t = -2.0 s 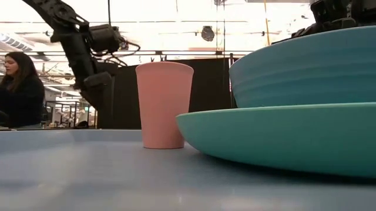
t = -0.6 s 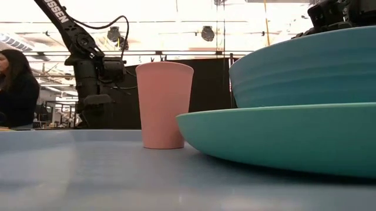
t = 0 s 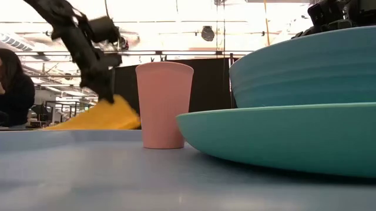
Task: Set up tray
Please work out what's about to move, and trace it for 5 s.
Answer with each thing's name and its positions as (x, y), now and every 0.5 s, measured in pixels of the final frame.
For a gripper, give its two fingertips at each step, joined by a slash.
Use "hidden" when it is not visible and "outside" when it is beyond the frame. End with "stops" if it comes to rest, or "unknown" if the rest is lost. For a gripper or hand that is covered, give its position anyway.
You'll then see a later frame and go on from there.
yellow cloth napkin: (99, 120) (113, 64) (102, 21) (86, 41) (68, 76) (62, 100) (56, 125) (54, 141) (57, 143) (57, 144) (57, 146)
robot's left gripper: (116, 104)/(116, 104) (121, 25)/(121, 25) outside outside outside (36, 0)/outside (35, 101)/(36, 101) (67, 113)/(72, 113) (66, 102)/(78, 103) (71, 92)/(75, 90) (78, 124)/(79, 124)
robot's right gripper: (271, 56)/(271, 56) (270, 54)/(270, 54) (270, 55)/(270, 55) (270, 54)/(270, 54) (270, 49)/(270, 49) stops

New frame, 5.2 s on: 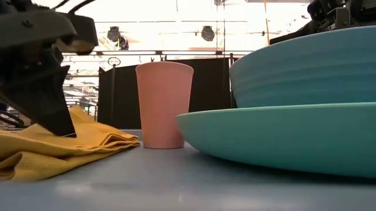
robot's left gripper: (74, 140)/(74, 140) (78, 152)/(78, 152) (68, 81)/(68, 80) outside outside outside outside outside outside outside outside

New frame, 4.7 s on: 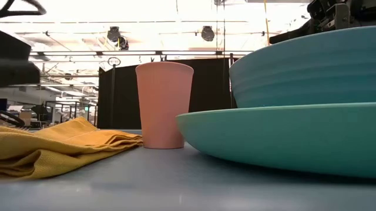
metal fork: hidden (15, 105) (50, 90) (71, 119) (82, 136) (83, 140) stops
robot's left gripper: outside outside (74, 96)/(76, 95) (109, 124)/(110, 123) (95, 150)/(97, 149) (75, 130)/(99, 125) outside outside outside outside outside
robot's right gripper: (269, 47)/(269, 47) (269, 47)/(269, 47) (269, 45)/(269, 45) (270, 50)/(270, 50) (270, 51)/(270, 51) (270, 51)/(270, 51) (270, 55)/(270, 55) stops

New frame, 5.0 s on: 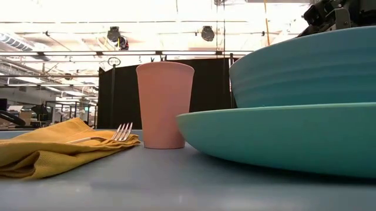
pink-handled spoon: hidden hidden (62, 111) (64, 125) (67, 138) (68, 141) (70, 140) stops
robot's left gripper: outside (32, 68)/(33, 68) (75, 108)/(77, 108) (70, 139)/(71, 138) (60, 146)/(64, 145) (61, 148)/(64, 147) (50, 143)/(73, 142) outside outside outside outside

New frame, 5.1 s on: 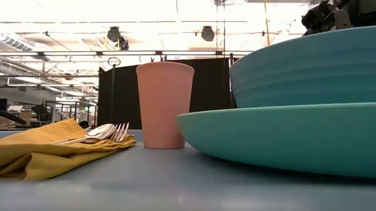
robot's left gripper: outside outside outside outside (13, 94)/(25, 81) (35, 74)/(46, 61) outside outside outside outside outside

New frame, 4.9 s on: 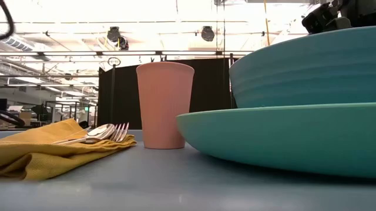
cream-handled knife: hidden hidden (26, 100) (44, 81) (44, 120) (35, 131) (31, 138) (29, 142) stops
robot's left gripper: outside outside (24, 117)/(24, 117) (75, 86)/(75, 86) (71, 95)/(71, 95) (46, 128)/(46, 128) (24, 149)/(27, 149) (28, 96)/(29, 96) (86, 55)/(86, 55) outside (119, 14)/(119, 14)
robot's right gripper: (272, 66)/(272, 66) (272, 66)/(272, 66) (272, 66)/(272, 66) (272, 66)/(272, 66) (272, 67)/(272, 67) (272, 67)/(272, 67) (272, 67)/(272, 67) (272, 67)/(272, 67) (273, 66)/(273, 66) (289, 48)/(289, 48) (300, 41)/(300, 41)

